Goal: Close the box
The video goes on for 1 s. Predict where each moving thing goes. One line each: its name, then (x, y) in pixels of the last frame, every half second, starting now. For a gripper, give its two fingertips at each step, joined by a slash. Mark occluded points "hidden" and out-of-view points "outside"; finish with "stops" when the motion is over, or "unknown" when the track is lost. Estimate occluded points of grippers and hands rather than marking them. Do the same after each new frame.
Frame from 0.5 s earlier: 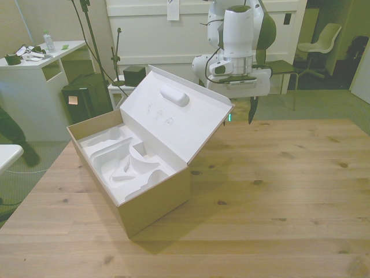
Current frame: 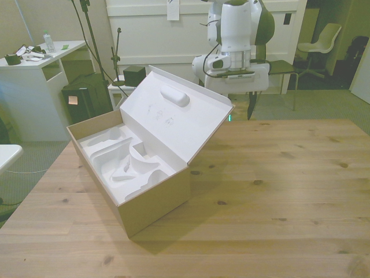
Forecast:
cardboard box with hinged lid: (148, 149) (148, 149) (140, 146)
gripper: (223, 119)/(247, 117) (206, 92)/(230, 89) (155, 72)/(177, 67)

